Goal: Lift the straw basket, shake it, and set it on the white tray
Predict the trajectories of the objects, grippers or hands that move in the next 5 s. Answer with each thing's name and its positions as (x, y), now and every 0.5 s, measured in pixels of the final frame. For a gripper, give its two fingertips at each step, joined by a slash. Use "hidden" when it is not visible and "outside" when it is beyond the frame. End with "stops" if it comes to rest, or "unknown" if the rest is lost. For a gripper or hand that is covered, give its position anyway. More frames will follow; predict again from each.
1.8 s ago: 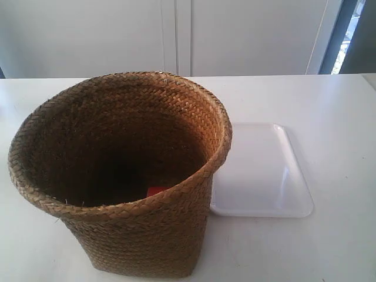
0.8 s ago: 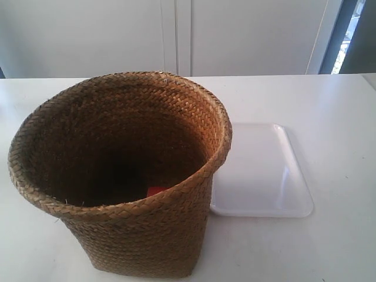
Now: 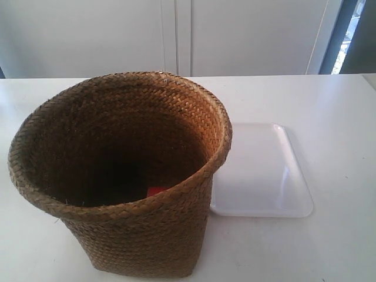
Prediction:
woven straw basket: (123, 170) (123, 170) (123, 170) (123, 170) (123, 170) (127, 171) (129, 171) (130, 170) (131, 168) (132, 153) (134, 128)
red cylinders: (157, 203) (157, 203) (157, 203) (157, 203) (157, 203) (160, 203) (161, 204) (162, 203) (162, 202) (162, 192) (162, 177)
robot's right gripper: outside (353, 49)/(353, 49) (296, 73)/(296, 73) (256, 111)/(274, 112) (248, 111)/(278, 114) (220, 110)/(257, 114) (212, 90)/(254, 96) (188, 139)/(234, 143) (206, 157)/(221, 158) (208, 115)/(224, 113) (198, 107)/(213, 104)

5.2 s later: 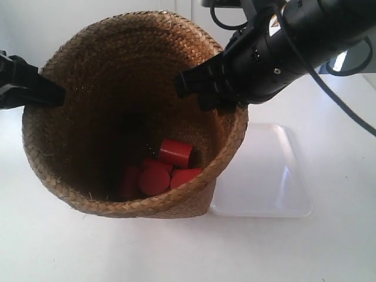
woven straw basket: (135, 118) (132, 124) (127, 116) (130, 111) (139, 114) (141, 117) (137, 121) (133, 125) (123, 114) (123, 114) (126, 119)
red cylinders: (162, 171) (162, 174) (153, 164) (152, 158) (159, 160) (161, 165) (158, 173) (156, 181) (140, 174) (139, 178) (145, 182)
robot's right gripper: (198, 106)/(213, 103) (197, 101)/(211, 97) (202, 96)/(217, 93) (206, 101)/(221, 97) (217, 100)/(232, 97) (220, 58)/(237, 55) (209, 95)/(224, 92) (207, 111)/(221, 107) (209, 66)/(224, 63) (203, 102)/(210, 101) (203, 115)/(210, 113)

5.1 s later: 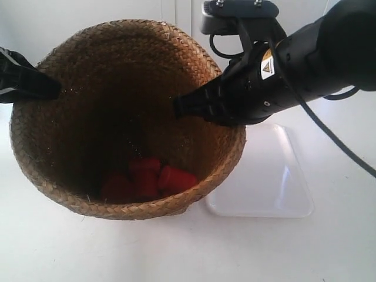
woven straw basket: (127, 120) (124, 114) (121, 116) (122, 134) (122, 134) (119, 136) (114, 139) (116, 127) (116, 126) (118, 129) (121, 128)
red cylinders: (147, 182) (145, 180) (144, 183) (148, 198) (148, 198) (144, 198) (137, 196) (128, 193) (131, 190) (138, 189) (142, 188)
robot's right gripper: (203, 115)/(210, 113) (203, 106)/(210, 105) (199, 109)/(206, 107) (200, 130)/(206, 128) (194, 69)/(202, 67) (197, 121)/(204, 119) (190, 135)/(197, 133) (194, 123)/(202, 121) (193, 130)/(201, 128) (194, 127)/(201, 125) (205, 93)/(213, 91)

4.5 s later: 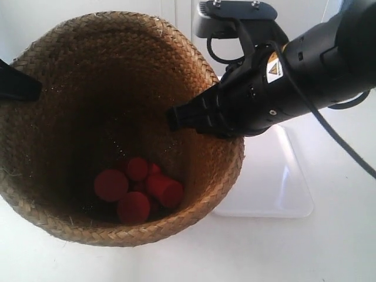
woven straw basket: (118, 129) (121, 128) (124, 127) (171, 96) (234, 63) (253, 68) (260, 82) (265, 93) (266, 102) (266, 107) (266, 107)
red cylinders: (138, 189) (142, 188) (146, 187) (180, 157) (228, 125) (244, 126) (251, 136) (254, 145) (254, 153) hidden hidden
robot's left gripper: outside outside outside outside outside outside (115, 3)/outside (124, 10)/(133, 3) (131, 23)/(140, 16) (133, 30)/(142, 24) (123, 32)/(158, 10)
robot's right gripper: (194, 127)/(201, 125) (205, 93)/(213, 91) (201, 113)/(208, 111) (246, 54)/(253, 53) (293, 32)/(301, 30) (308, 36)/(314, 35) (309, 55)/(315, 54) (313, 75)/(319, 74) (320, 80)/(326, 79) (316, 88)/(322, 87) (299, 94)/(336, 87)

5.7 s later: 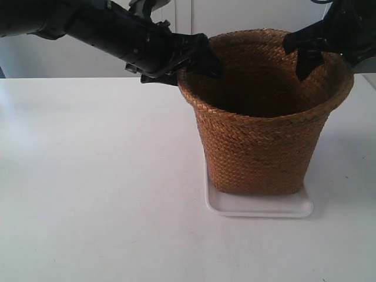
robot's left gripper: (116, 31)/(160, 7) (113, 24)/outside outside outside outside stops
robot's right gripper: (300, 76)/(339, 70) (301, 69)/(340, 62) (309, 44)/(350, 37) outside outside stops

